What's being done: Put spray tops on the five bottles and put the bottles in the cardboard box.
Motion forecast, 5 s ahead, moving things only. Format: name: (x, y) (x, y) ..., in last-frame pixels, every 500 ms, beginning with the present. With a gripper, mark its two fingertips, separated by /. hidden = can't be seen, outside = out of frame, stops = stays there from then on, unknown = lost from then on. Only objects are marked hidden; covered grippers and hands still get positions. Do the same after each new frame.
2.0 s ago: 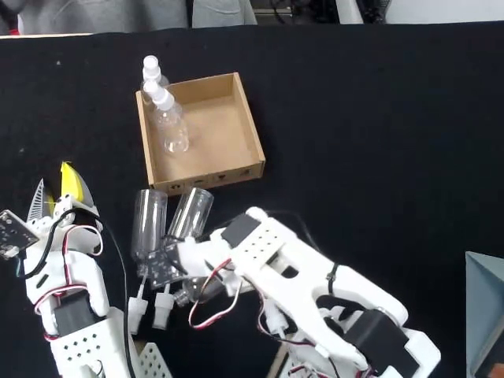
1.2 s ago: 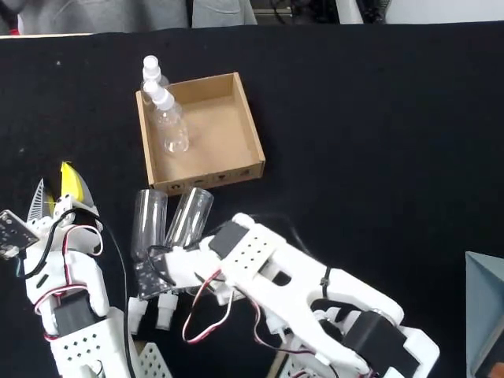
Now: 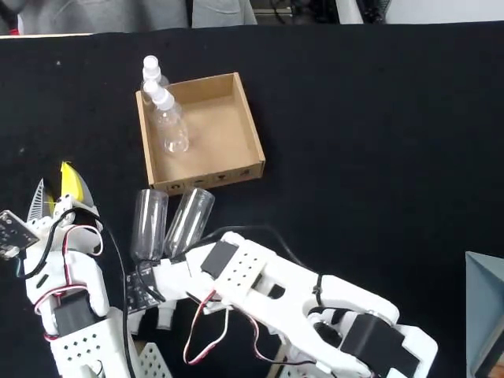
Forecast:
clear plastic bottle: hidden hidden hidden hidden (206, 240) (213, 211) (240, 170) (256, 148) (269, 132) (274, 131) (279, 129)
left gripper: (65, 163)/(43, 179) (65, 163)/(43, 179) (65, 163)/(43, 179) (65, 163)/(43, 179) (65, 163)/(43, 179) (71, 161)/(49, 176) (108, 174)/(86, 187) (148, 189)/(124, 195) (187, 202)/(161, 202) (206, 219)/(180, 218) (226, 236)/(200, 234)
right gripper: (216, 298)/(200, 270) (216, 298)/(200, 270) (215, 295)/(202, 267) (210, 277)/(204, 248) (206, 259)/(207, 229) (205, 225)/(220, 198) (224, 186)/(251, 167) (237, 164)/(268, 148) (248, 146)/(281, 133) (253, 141)/(287, 130) (259, 137)/(293, 127)

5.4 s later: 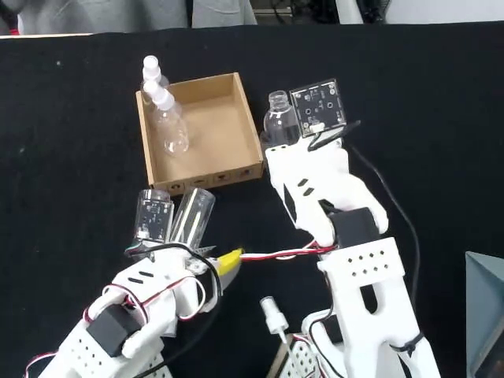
clear plastic bottle: (283, 128) (283, 128) (284, 129) (295, 127) (316, 123) (334, 120) stops
white spray top with tube: (279, 328) (279, 328) (279, 328) (279, 328) (279, 328) (279, 328) (279, 328) (279, 328) (273, 337) (264, 322) (256, 297)
left gripper: (242, 250)/(216, 246) (243, 248)/(217, 245) (246, 249)/(219, 247) (255, 258)/(229, 257) (269, 277)/(244, 278) (282, 296)/(257, 298) (285, 310)/(260, 315) (286, 318)/(263, 322) (276, 322)/(261, 323) (264, 300)/(251, 302) (254, 272)/(242, 275)
right gripper: (263, 134)/(298, 125) (263, 135)/(297, 126) (264, 135)/(298, 126) (274, 132)/(309, 124) (295, 127)/(332, 123) (313, 123)/(350, 121) stops

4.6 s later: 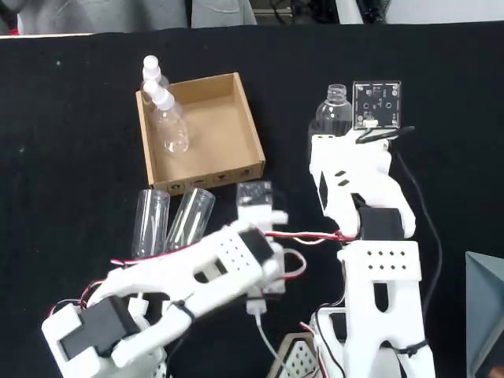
white spray top with tube: (261, 317) (255, 292) (252, 282) (250, 281) (247, 279) (248, 277) (258, 273) (255, 277) (253, 278) (250, 278) (247, 275)
left gripper: (261, 295)/(249, 296) (252, 266)/(240, 270) (247, 255)/(236, 259) (244, 254)/(232, 258) (240, 252)/(228, 256) (239, 249)/(227, 255) (246, 246)/(235, 253) (250, 247)/(238, 252) (250, 248)/(238, 252) (248, 247)/(236, 251) (245, 244)/(234, 248)

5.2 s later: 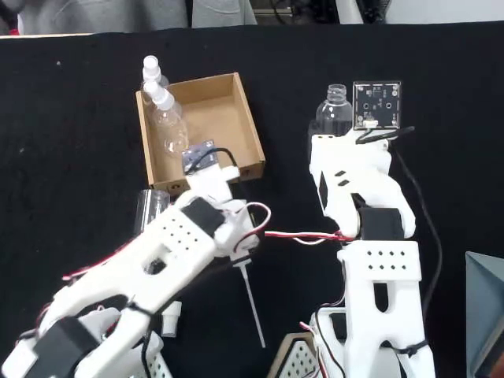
clear plastic bottle: (334, 120) (338, 120) (312, 128) (287, 142) (281, 146) (279, 147) (271, 153) (259, 162) (247, 171) (241, 175) (236, 180)
white spray top with tube: (246, 273) (232, 252) (226, 243) (211, 230) (195, 218) (182, 205) (169, 196) (158, 190) (146, 184) (132, 177) (117, 170)
left gripper: (244, 242)/(232, 246) (228, 221)/(217, 227) (222, 205)/(208, 217) (197, 185)/(188, 199) (174, 173)/(168, 184) (155, 165)/(151, 175) (138, 160)/(135, 170) (122, 158)/(121, 168) (106, 156)/(106, 166) (88, 153)/(89, 163) (70, 150)/(72, 160)
right gripper: (313, 123)/(350, 121) (315, 122)/(355, 121) (289, 131)/(330, 127) (265, 145)/(304, 136) (259, 149)/(298, 139) (258, 151)/(296, 140) (249, 156)/(287, 142) (237, 165)/(273, 144) (224, 173)/(260, 146) (220, 180)/(253, 151) (216, 187)/(246, 155)

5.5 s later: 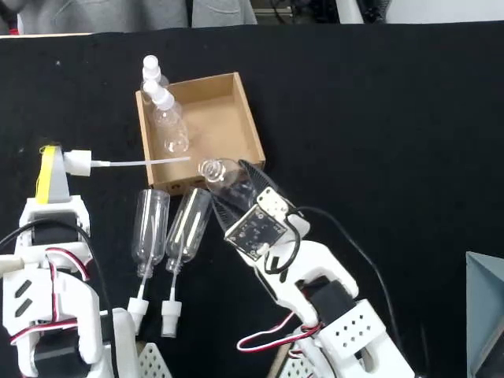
clear plastic bottle: (230, 184) (229, 184) (228, 185) (226, 188) (224, 191) (223, 192) (223, 193) (222, 194) stops
white spray top with tube: (102, 162) (102, 162) (110, 163) (116, 168) (122, 172) (133, 176) (145, 179) (164, 184) (181, 191) (189, 193) (197, 195)
left gripper: (52, 146)/(54, 157) (52, 146)/(54, 157) (61, 145)/(64, 155) (69, 147)/(71, 158) (76, 151)/(77, 162) (89, 153)/(90, 163) (104, 154)/(104, 164) (127, 156)/(125, 166) (150, 161)/(145, 169) (159, 163)/(150, 167) (171, 166)/(158, 169)
right gripper: (212, 195)/(239, 160) (211, 195)/(238, 159) (210, 196)/(235, 161) (207, 199)/(232, 163) (205, 202)/(229, 166) (203, 203)/(228, 167) (202, 204)/(227, 167) (201, 207)/(224, 170) (199, 213)/(220, 175) stops

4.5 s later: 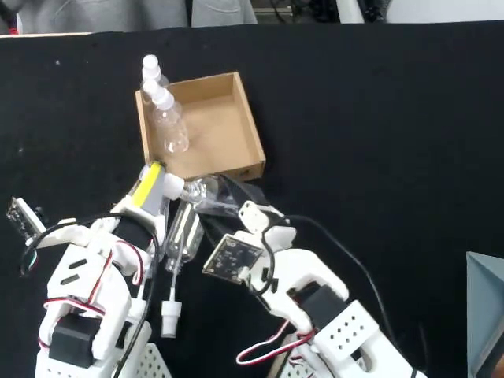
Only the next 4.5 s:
white spray top with tube: (189, 193) (197, 195) (198, 193) (198, 191) (197, 191) (198, 188) (199, 185) (199, 185) (203, 187) (208, 190)
left gripper: (159, 163)/(150, 167) (171, 166)/(158, 169) (188, 161)/(157, 180) (179, 154)/(147, 178) (147, 145)/(123, 174) (125, 142)/(108, 170) (129, 142)/(108, 172) (154, 145)/(125, 170) (177, 150)/(144, 168) (190, 157)/(156, 168)

